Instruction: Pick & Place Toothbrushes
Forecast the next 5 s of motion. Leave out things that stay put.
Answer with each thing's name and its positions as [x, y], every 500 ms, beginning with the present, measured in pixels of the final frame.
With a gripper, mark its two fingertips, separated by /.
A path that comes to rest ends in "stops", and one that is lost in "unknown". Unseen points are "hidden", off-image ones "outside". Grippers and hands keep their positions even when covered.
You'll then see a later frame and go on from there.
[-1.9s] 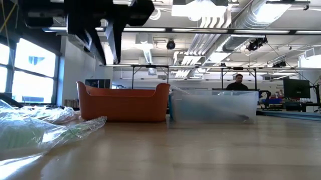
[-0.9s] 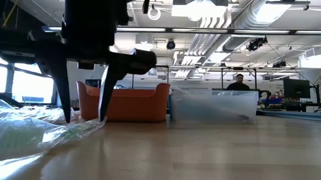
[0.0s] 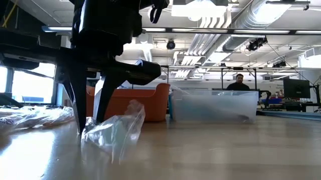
green toothbrush in clear wrapper: [113, 132] [138, 90] [189, 41] [213, 33] [205, 63] [201, 84] [197, 87] [196, 101] [197, 106] stops
robot's left gripper: [84, 130]/[76, 130] [98, 100]/[95, 100] [161, 45]/[160, 45] [201, 38]/[201, 38] [199, 64]/[199, 64] [195, 86]/[195, 85] [187, 90]/[188, 89] [186, 99]/[189, 99] [188, 91]/[195, 89] [191, 78]/[195, 77] [185, 57]/[185, 57]

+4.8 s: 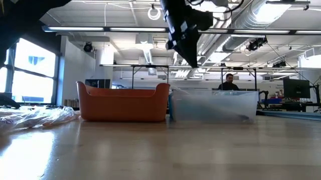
robot's left gripper: [192, 68]/[192, 68] [177, 34]/[177, 34] outside outside [90, 22]/[90, 22] [62, 34]/[62, 34] [78, 39]/[78, 39] [79, 66]/[79, 66] [73, 81]/[73, 81] [66, 91]/[70, 91] [65, 98]/[74, 98]

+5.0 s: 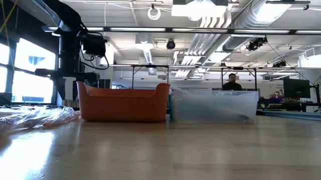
teal toothbrush in clear wrapper: [61, 111] [61, 111] [64, 112] [76, 102] [87, 91] [99, 81] [131, 53] [159, 44] [176, 49] [185, 54] [193, 64]
robot's left gripper: [65, 98]/[74, 98] [57, 107]/[66, 108] [63, 113]/[73, 114] [70, 114]/[72, 114] [83, 109]/[84, 109] [102, 80]/[103, 80] [140, 47]/[140, 46] [165, 34]/[165, 33] [184, 41]/[184, 40] [188, 42]/[189, 41] [202, 49]/[202, 48]

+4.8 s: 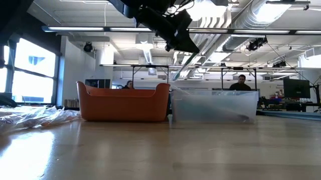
teal toothbrush in clear wrapper: [191, 60] [198, 71] [199, 83] [200, 94] [202, 105] stops
robot's left gripper: [196, 51]/[197, 51] [205, 60]/[206, 60] [207, 68]/[207, 68] [204, 70]/[206, 70] [200, 67]/[205, 64] [169, 61]/[169, 61] [134, 55]/[134, 55] [95, 70]/[95, 70] [55, 81]/[55, 81] [46, 87]/[46, 87] [43, 87]/[52, 88]

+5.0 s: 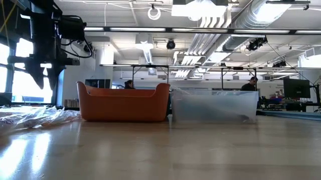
blue-grey toothbrush in clear wrapper: [36, 111] [36, 111] [36, 111] [36, 111] [36, 111] [44, 111] [66, 97] [92, 65] [117, 44] [135, 52] [142, 69]
robot's left gripper: [43, 87]/[52, 88] [48, 88]/[57, 89] [40, 106]/[50, 107] [33, 114]/[43, 115] [33, 114]/[43, 115] [43, 115]/[45, 114] [70, 98]/[71, 97] [103, 56]/[103, 56] [122, 30]/[122, 30] [139, 47]/[139, 47] [145, 65]/[145, 65]

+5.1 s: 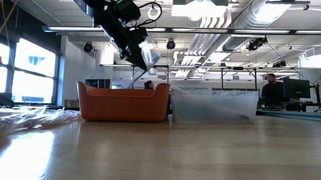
robot's left gripper: [145, 67]/[145, 67] [147, 82]/[147, 82] [146, 83]/[146, 83] [144, 82]/[145, 82] [141, 63]/[142, 63] [110, 46]/[110, 46] [74, 25]/[74, 24] [9, 35]/[10, 35] outside outside outside

